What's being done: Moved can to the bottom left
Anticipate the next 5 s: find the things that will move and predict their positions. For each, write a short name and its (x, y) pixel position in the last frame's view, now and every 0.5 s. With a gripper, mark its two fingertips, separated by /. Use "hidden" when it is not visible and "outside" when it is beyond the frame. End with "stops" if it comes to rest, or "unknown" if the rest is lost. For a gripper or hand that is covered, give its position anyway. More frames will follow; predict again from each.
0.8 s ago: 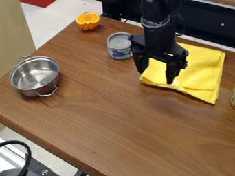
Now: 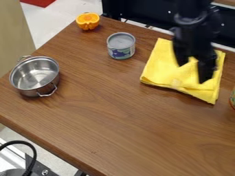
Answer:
yellow can with green dots: (234, 95) (234, 95) (234, 95) (234, 95) (234, 95) (234, 107) (234, 119) (224, 125) (202, 125) (176, 121) (150, 116)
black robot gripper: (181, 66)/(202, 83) outside outside outside outside outside outside outside (218, 107)/(227, 130) (193, 106)/(200, 129) (170, 102)/(171, 123)

